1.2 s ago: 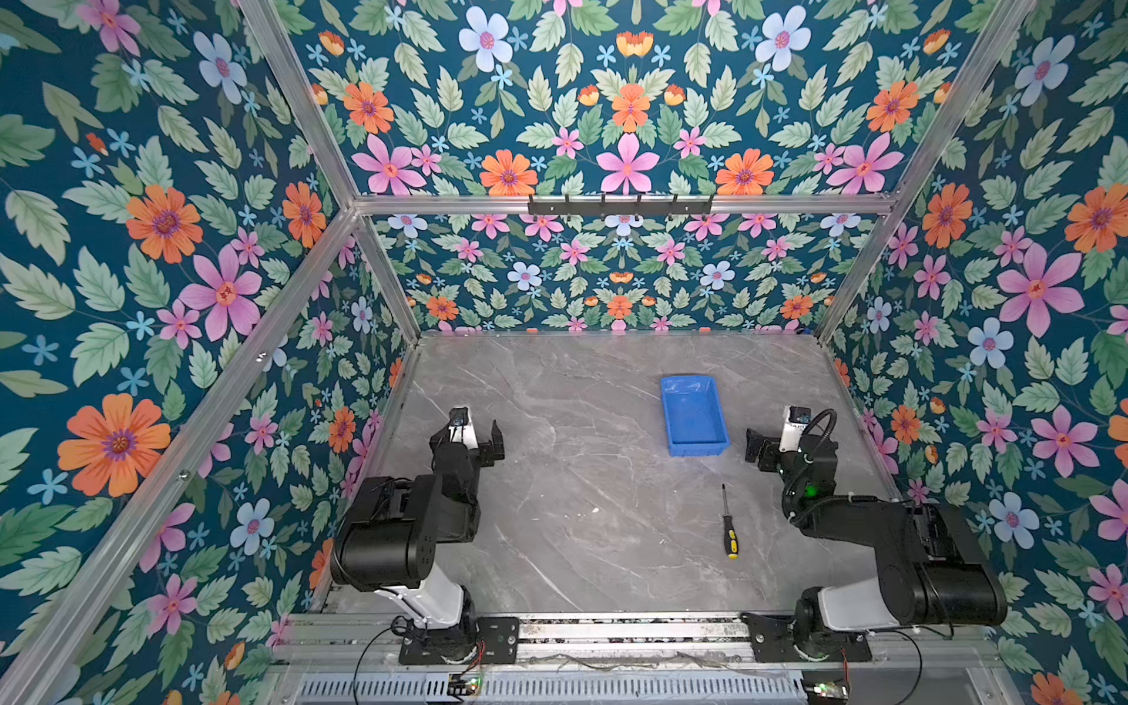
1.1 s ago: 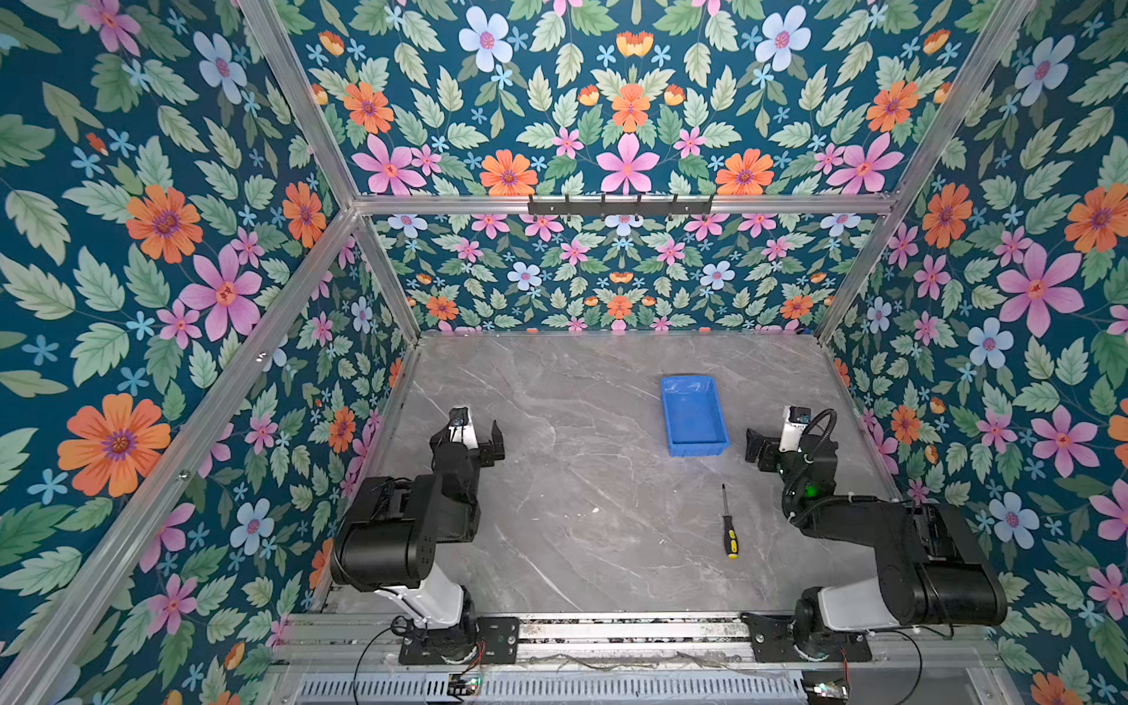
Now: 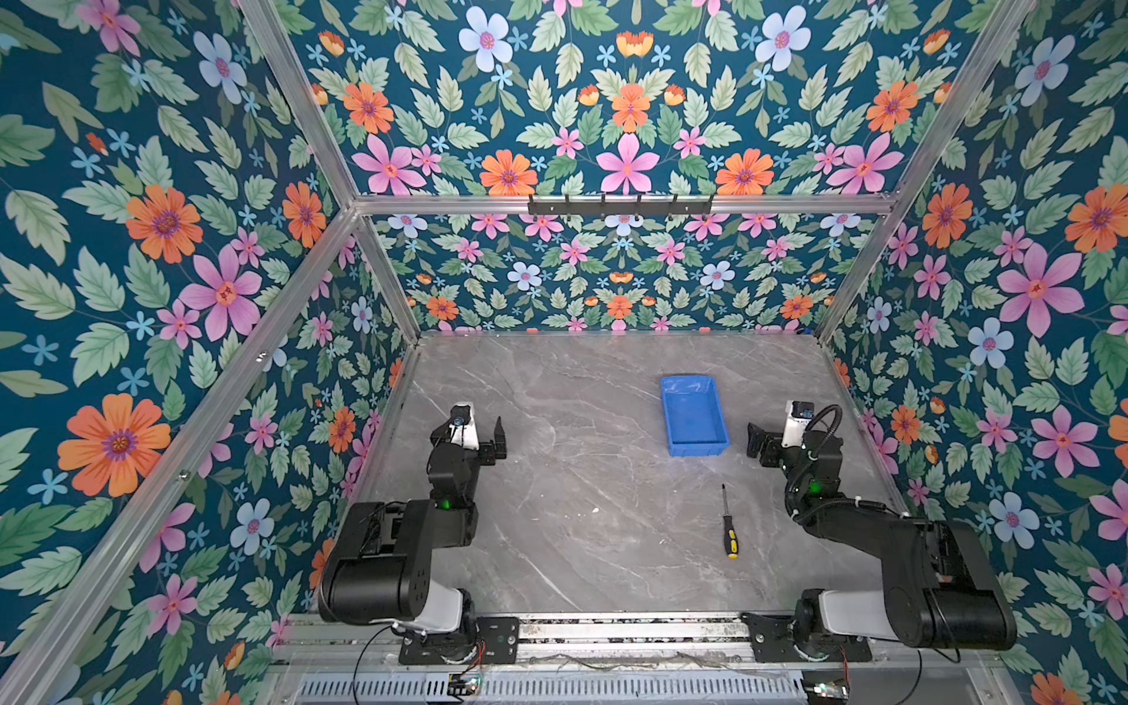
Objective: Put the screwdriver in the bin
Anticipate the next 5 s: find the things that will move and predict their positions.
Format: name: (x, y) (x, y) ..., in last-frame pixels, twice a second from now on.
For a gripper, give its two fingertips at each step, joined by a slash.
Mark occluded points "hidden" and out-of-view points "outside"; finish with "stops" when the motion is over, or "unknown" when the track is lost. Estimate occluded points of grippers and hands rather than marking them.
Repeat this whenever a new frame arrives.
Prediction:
black and yellow screwdriver: (728, 525) (728, 525) (728, 525) (728, 525) (728, 525) (728, 525) (728, 515) (732, 488) (725, 447) (705, 423) (692, 408)
left gripper: (499, 416)/(437, 427) (542, 417)/(484, 404) (603, 460)/(561, 416) (636, 506)/(611, 451) (638, 516)/(615, 461) (636, 518)/(614, 464) (635, 517)/(613, 463) (637, 505)/(611, 452) (636, 486)/(605, 433) (638, 472)/(602, 422) (639, 465)/(600, 417)
right gripper: (749, 423)/(812, 427) (743, 420)/(803, 423) (725, 455)/(778, 455) (711, 513)/(756, 513) (714, 531)/(748, 531) (720, 537)/(740, 537) (722, 528)/(737, 528) (725, 502)/(741, 502) (718, 459)/(734, 459) (699, 434)/(714, 434) (687, 419)/(702, 419)

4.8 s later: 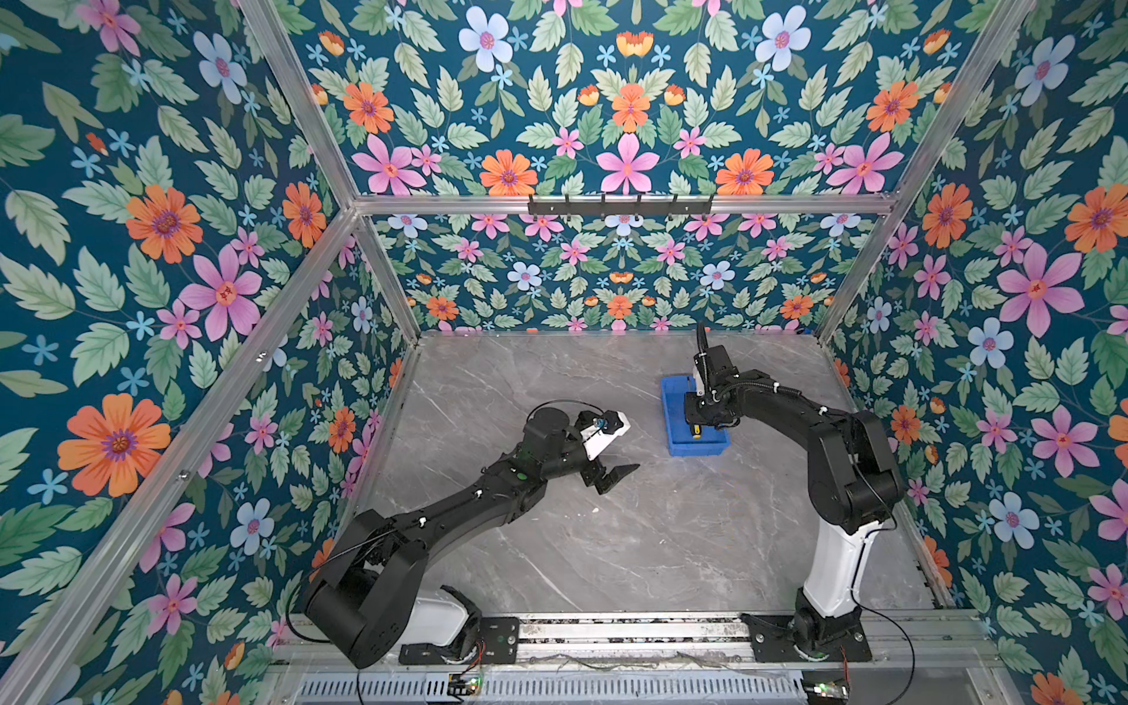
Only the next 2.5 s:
left gripper: (640, 464)/(601, 416) (638, 467)/(599, 418) (597, 444)/(546, 409) (544, 434)/(486, 425) (508, 430)/(450, 435) (493, 422)/(434, 434)
right gripper: (687, 419)/(702, 419) (686, 418)/(702, 418) (696, 420)/(742, 420) (746, 434)/(801, 439) (759, 435)/(818, 442) (756, 428)/(817, 436)

